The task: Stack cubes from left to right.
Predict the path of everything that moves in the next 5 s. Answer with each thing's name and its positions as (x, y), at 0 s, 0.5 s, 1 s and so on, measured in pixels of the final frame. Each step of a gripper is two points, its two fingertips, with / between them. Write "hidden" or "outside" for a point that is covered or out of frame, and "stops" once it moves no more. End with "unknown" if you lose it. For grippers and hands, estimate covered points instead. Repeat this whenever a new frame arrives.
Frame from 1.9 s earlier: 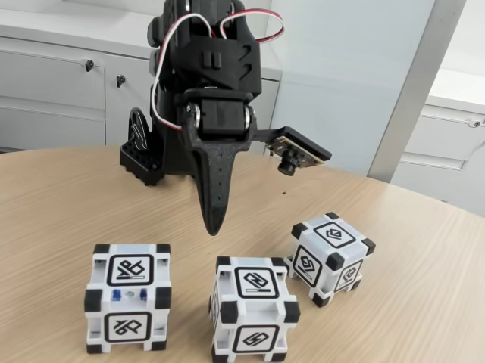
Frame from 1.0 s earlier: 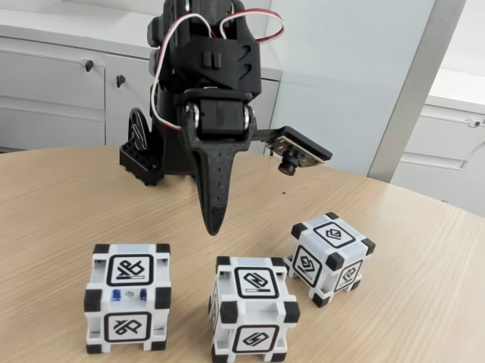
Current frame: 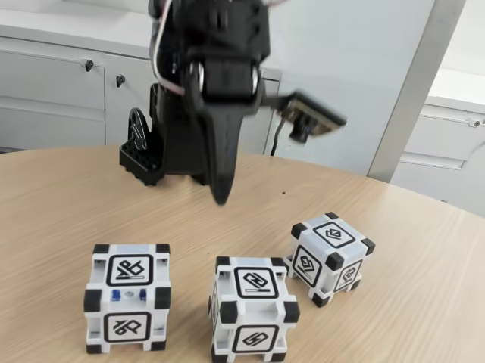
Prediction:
white cube with black corners and angular spiral symbol: (330, 259) (330, 259) (330, 259) (330, 259) (330, 259) (330, 259) (314, 265) (321, 268) (365, 228) (340, 233) (292, 226)
black robot gripper: (219, 200)/(221, 204) (261, 178)/(317, 173) (282, 192)/(376, 170) (294, 203)/(400, 166) (277, 223)/(369, 191) (285, 261)/(378, 223) (276, 267)/(341, 242) (282, 264)/(355, 246) (316, 225)/(408, 216) (295, 217)/(389, 225) (261, 206)/(338, 222)

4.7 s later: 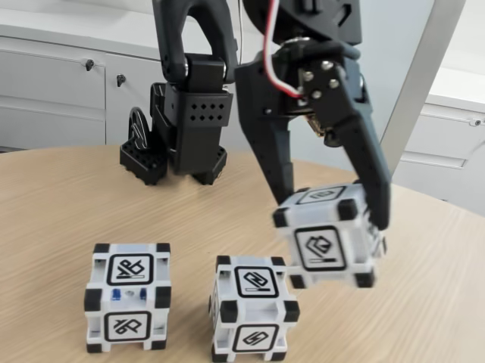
white cube with black corners and angular spiral symbol: (330, 235) (267, 220) (204, 205) (142, 190) (115, 189) (119, 205) (123, 221) (126, 237) (130, 252) (132, 261) (132, 261)
black robot gripper: (287, 213)/(382, 229) (244, 202)/(309, 218) (200, 191)/(235, 206) (157, 179)/(162, 194) (137, 179)/(130, 194) (137, 193)/(134, 210) (136, 207)/(139, 226) (135, 209)/(144, 227) (133, 209)/(149, 225) (154, 195)/(186, 213) (201, 173)/(239, 160)

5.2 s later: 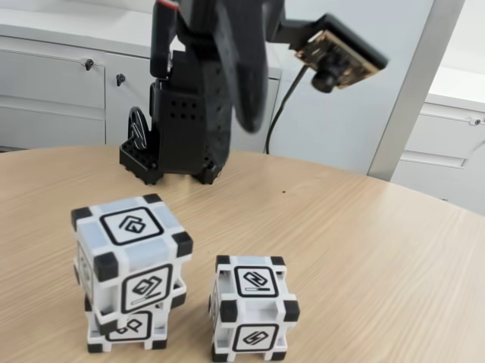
white cube with black corners and chain-link symbol: (253, 309) (253, 309) (253, 306) (252, 301) (249, 294) (247, 288) (246, 283) (263, 274) (324, 216) (256, 83) (200, 96)
black robot gripper: (217, 169)/(252, 132) (260, 223)/(313, 254) (251, 251)/(293, 306) (242, 268)/(274, 332) (241, 273)/(267, 327) (240, 271)/(263, 321) (240, 268)/(260, 314) (256, 253)/(278, 301) (305, 196)/(346, 225) (239, 85)/(263, 88) (195, 95)/(205, 102)

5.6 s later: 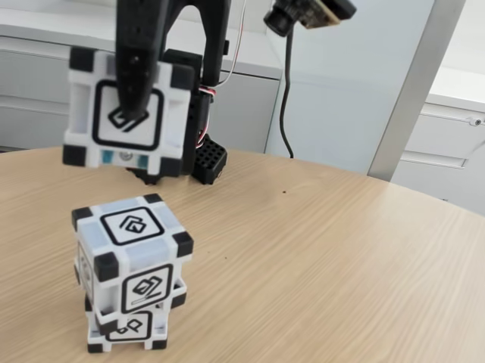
white cube with black corners and chain-link symbol: (128, 111) (126, 164) (127, 180) stops
black robot gripper: (139, 108)/(131, 119) (135, 162)/(128, 186) (135, 168)/(133, 196) (144, 167)/(153, 199) (154, 167)/(175, 204) (160, 166)/(187, 207) (200, 164)/(243, 208) (254, 138)/(275, 160) (269, 54)/(274, 53) outside outside

